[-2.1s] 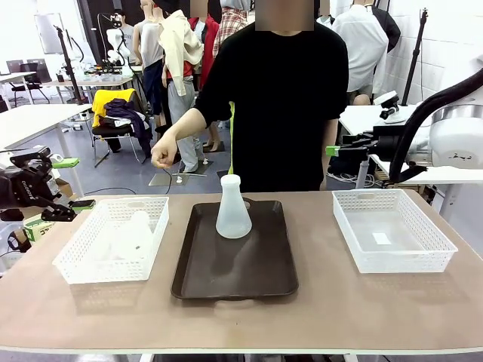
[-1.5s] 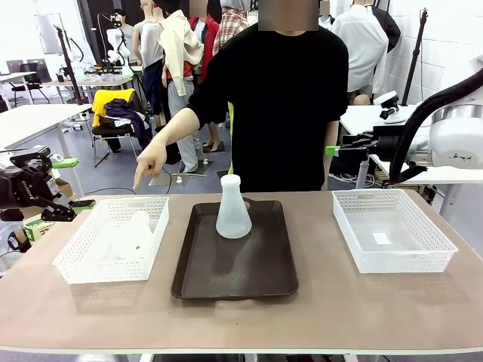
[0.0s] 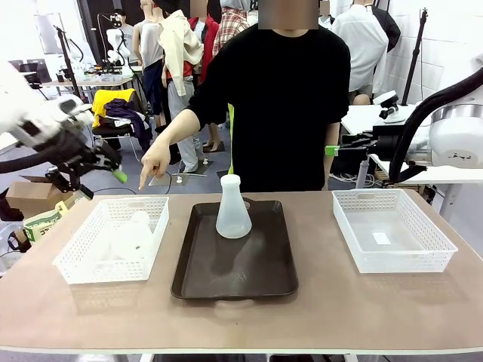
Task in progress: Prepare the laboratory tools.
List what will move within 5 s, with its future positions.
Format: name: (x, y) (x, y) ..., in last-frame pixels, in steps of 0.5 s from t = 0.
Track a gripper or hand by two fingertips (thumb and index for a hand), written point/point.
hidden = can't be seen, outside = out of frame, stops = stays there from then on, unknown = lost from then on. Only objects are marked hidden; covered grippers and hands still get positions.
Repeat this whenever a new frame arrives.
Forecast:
hand on the left: (158, 176)/(140, 189) (160, 174)/(143, 187) (162, 173)/(146, 185) (162, 171)/(147, 181) (162, 169)/(146, 177) (187, 174)/(177, 176) (209, 184)/(201, 189) (225, 194)/(220, 201) (228, 195)/(223, 203) stops
robot's left gripper: (123, 180)/(93, 195) (129, 204)/(94, 213) (142, 199)/(110, 207) (145, 203)/(113, 209) (146, 206)/(115, 212) (153, 209)/(122, 215) (153, 213)/(123, 220) (154, 216)/(125, 223) (149, 223)/(128, 228) (147, 224)/(130, 227) (145, 226)/(129, 229)

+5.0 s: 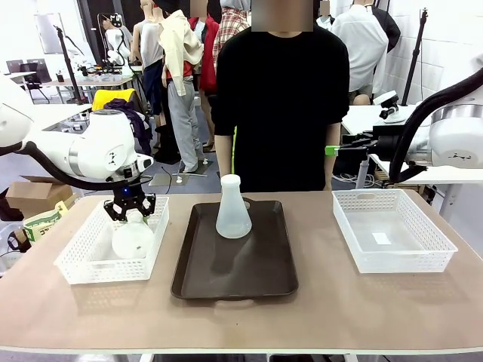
translucent white conical flask: (134, 237) (134, 237) (134, 237) (134, 237) (134, 237) (119, 231) (101, 223) (103, 227) (103, 227) (103, 227) (107, 219)
hand on the right: (325, 194)/(327, 202) (325, 194)/(327, 202) (325, 194)/(327, 202) (326, 193)/(329, 201) (324, 191)/(328, 199) (316, 182)/(319, 190) (307, 170)/(309, 179) (291, 147)/(294, 159) (268, 184)/(265, 194) (264, 195)/(259, 216) (266, 199)/(259, 217)
robot's left gripper: (145, 226)/(129, 229) (145, 226)/(129, 228) (145, 226)/(129, 228) (145, 225)/(129, 228) (145, 225)/(129, 228) (136, 220)/(119, 223) (122, 211)/(104, 214) (124, 216)/(105, 219) (124, 215)/(106, 219) (124, 215)/(106, 219) (130, 211)/(112, 214)

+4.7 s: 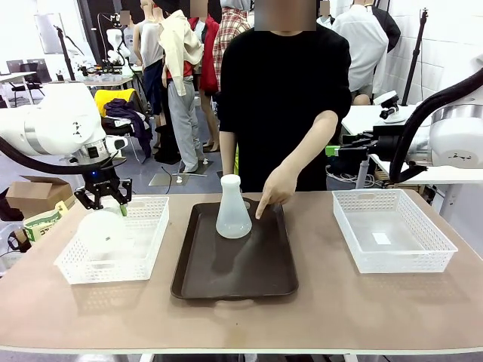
translucent white conical flask: (103, 227) (109, 214) (117, 190) (123, 191) (150, 198) (178, 204) (205, 211) (220, 216) (228, 228) (231, 235) (232, 241)
hand on the left: outside outside (222, 196)/(217, 203) (216, 196)/(211, 204) outside outside outside outside (208, 198)/(204, 207) stops
hand on the right: (265, 199)/(257, 218) (267, 198)/(260, 216) (265, 190)/(261, 212) (263, 189)/(262, 213) (267, 182)/(265, 205) (270, 176)/(268, 197) (273, 170)/(272, 189) (288, 176)/(287, 184) (297, 187)/(298, 194) (300, 193)/(303, 200) (301, 193)/(304, 201)
robot's left gripper: (124, 215)/(106, 219) (135, 196)/(118, 200) (148, 166)/(136, 168) (151, 162)/(146, 165) (154, 165)/(149, 167) (198, 168)/(195, 165) (229, 194)/(230, 180) (239, 189)/(239, 176) (245, 208)/(246, 196) (242, 211)/(244, 201) (246, 223)/(247, 211)

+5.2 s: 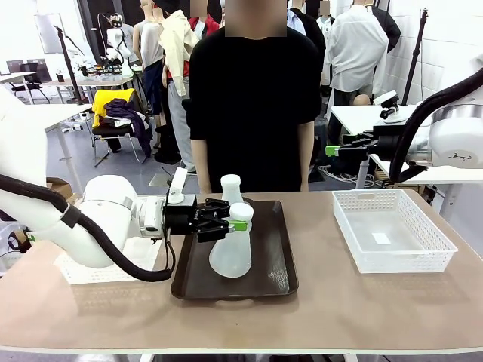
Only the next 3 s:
hand on the right: (301, 193)/(304, 201) (302, 192)/(305, 200) (301, 190)/(303, 197) (298, 186)/(298, 193) outside outside outside
robot's left gripper: (248, 226)/(248, 213) (246, 225)/(246, 212) (234, 227)/(234, 207) (227, 232)/(228, 210) stops

